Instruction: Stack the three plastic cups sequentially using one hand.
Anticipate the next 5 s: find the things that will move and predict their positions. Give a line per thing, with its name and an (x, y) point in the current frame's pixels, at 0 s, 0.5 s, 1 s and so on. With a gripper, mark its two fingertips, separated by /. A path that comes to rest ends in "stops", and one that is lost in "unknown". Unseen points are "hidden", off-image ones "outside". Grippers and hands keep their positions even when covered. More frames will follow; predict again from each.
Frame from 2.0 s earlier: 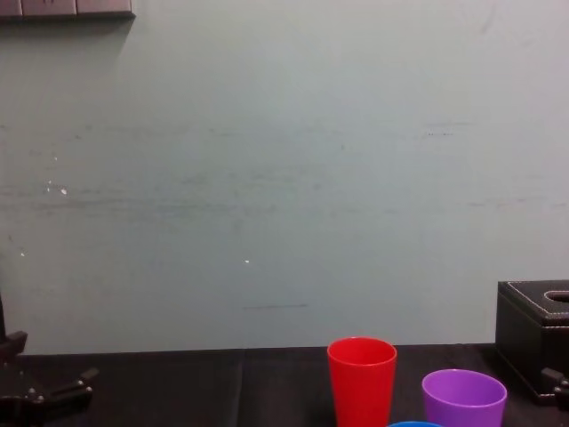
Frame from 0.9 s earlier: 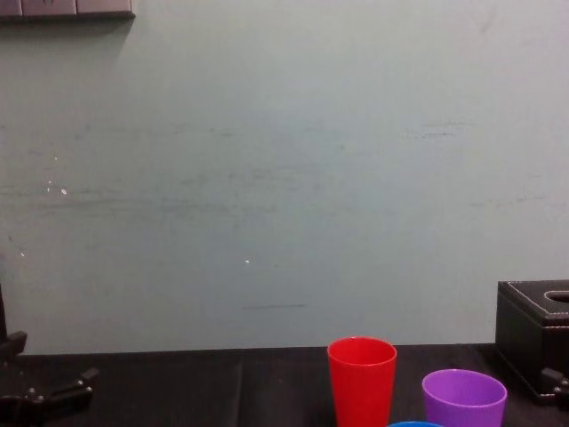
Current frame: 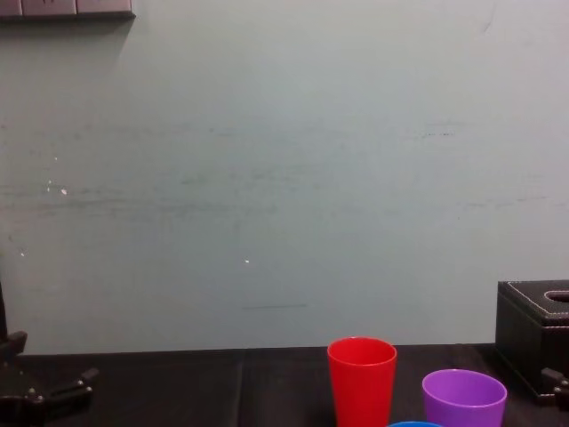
blue plastic cup: (415, 425) (415, 425) (415, 425) (415, 425) (415, 425) (415, 425) (415, 425) (415, 425) (413, 425) (411, 425) (411, 412)
right gripper: (546, 375)/(567, 342) (554, 365)/(567, 333) outside outside outside outside outside outside outside outside outside

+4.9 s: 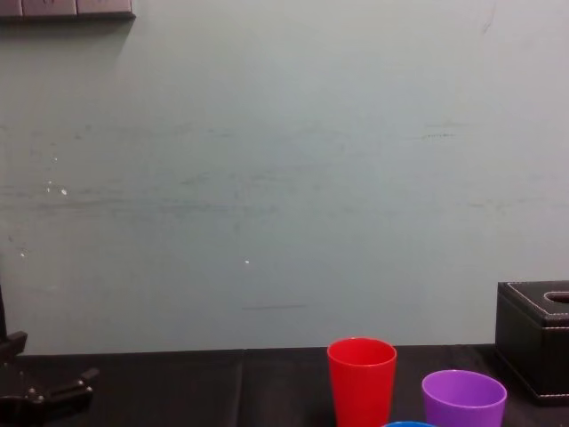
blue plastic cup: (410, 425) (416, 358) (405, 295) (376, 266) (369, 285) (370, 303) (371, 312) (370, 311) (365, 307) (362, 313) (361, 321)
right gripper: outside outside (369, 268)/(424, 247) (342, 240)/(390, 224) (336, 260)/(381, 244) (337, 278)/(382, 262) (337, 287)/(383, 271) (337, 287)/(383, 270) (331, 282)/(376, 266) (329, 289)/(374, 273) (328, 296)/(372, 280)

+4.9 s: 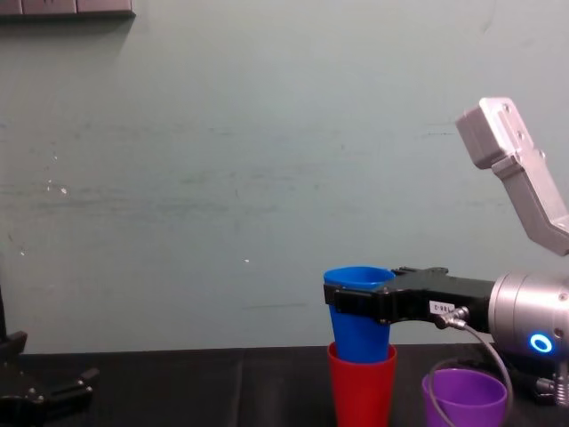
blue plastic cup: (360, 318) (362, 332) (363, 344) (361, 356) (362, 372) stops
right gripper: (327, 294)/(372, 278) (329, 307)/(374, 291) (329, 320)/(374, 303) (327, 327)/(373, 309) (325, 329)/(376, 307) (326, 303)/(382, 281) (340, 269)/(399, 246) (409, 314)/(473, 288) (472, 391)/(537, 361) (471, 425)/(534, 395) (450, 423)/(514, 392)

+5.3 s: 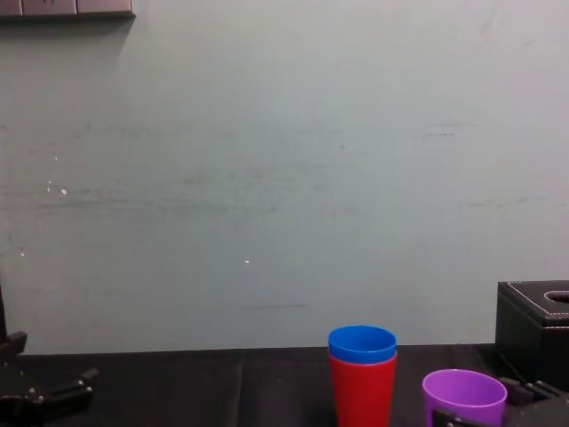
purple plastic cup: (464, 411) (464, 411) (464, 411) (461, 401) (457, 353) (447, 311) (416, 299) (386, 286) (361, 278) (359, 290) (357, 302)
right gripper: (437, 422)/(502, 390) (422, 412)/(487, 382) (414, 407)/(477, 379) (417, 392)/(473, 369) (415, 331)/(471, 311) (407, 280)/(462, 263) (378, 268)/(430, 252) (349, 257)/(399, 242) (326, 251)/(373, 236) (324, 263)/(370, 248) (323, 275)/(369, 260)

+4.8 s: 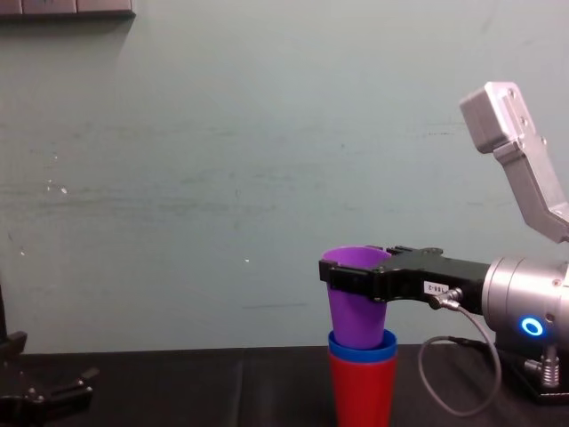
purple plastic cup: (357, 297) (357, 309) (359, 321) (361, 332) (364, 343) (364, 352) (363, 361) stops
right gripper: (323, 270)/(369, 255) (323, 282)/(369, 267) (324, 293)/(370, 278) (327, 304)/(372, 288) (329, 316)/(374, 298) (335, 314)/(385, 296) (344, 305)/(401, 284) (382, 321)/(444, 297) (429, 385)/(492, 354) (443, 411)/(506, 379) (444, 412)/(506, 380)

